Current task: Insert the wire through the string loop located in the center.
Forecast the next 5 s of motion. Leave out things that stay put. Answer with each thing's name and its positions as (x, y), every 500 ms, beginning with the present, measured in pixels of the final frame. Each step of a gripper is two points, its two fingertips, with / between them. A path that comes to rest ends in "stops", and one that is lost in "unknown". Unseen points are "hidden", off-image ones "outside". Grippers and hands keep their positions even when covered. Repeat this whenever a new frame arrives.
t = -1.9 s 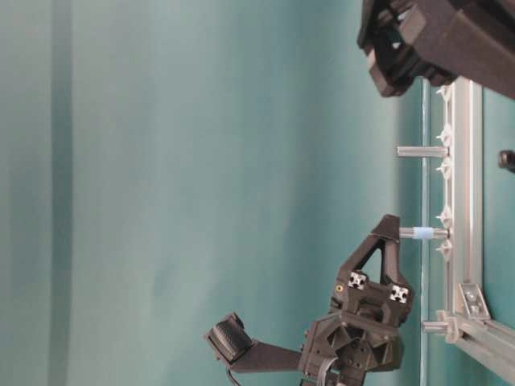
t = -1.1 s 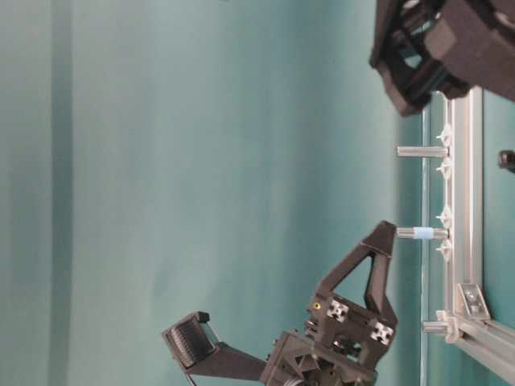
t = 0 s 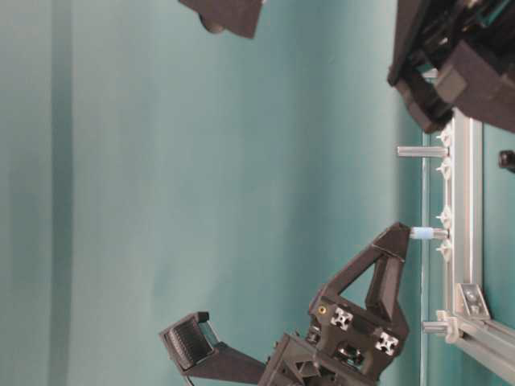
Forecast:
left gripper: (406, 224)/(402, 224) (415, 230)/(410, 228) (425, 238)/(421, 237) (429, 240)/(425, 239) stops

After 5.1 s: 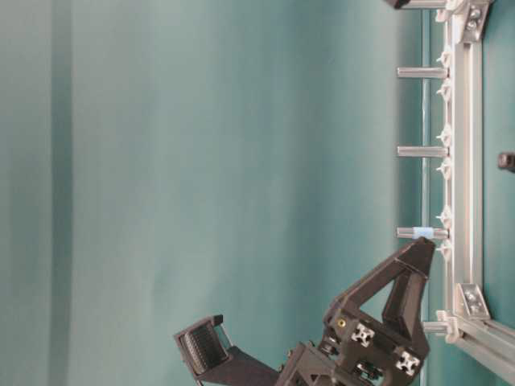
left gripper: (430, 240)/(426, 239) (430, 240)/(426, 239) (430, 240)/(426, 239) (430, 240)/(426, 239) (430, 240)/(426, 239) (430, 240)/(426, 239) (442, 261)/(438, 256) (470, 309)/(464, 296) (498, 357)/(491, 337) (513, 364)/(503, 338) (513, 292)/(493, 267)

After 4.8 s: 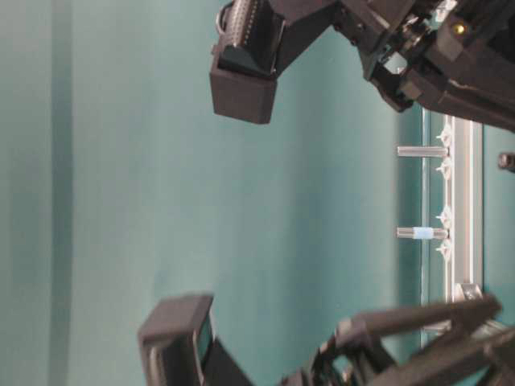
left gripper: (513, 331)/(497, 303) (513, 232)/(488, 213) outside outside outside outside outside outside outside outside outside

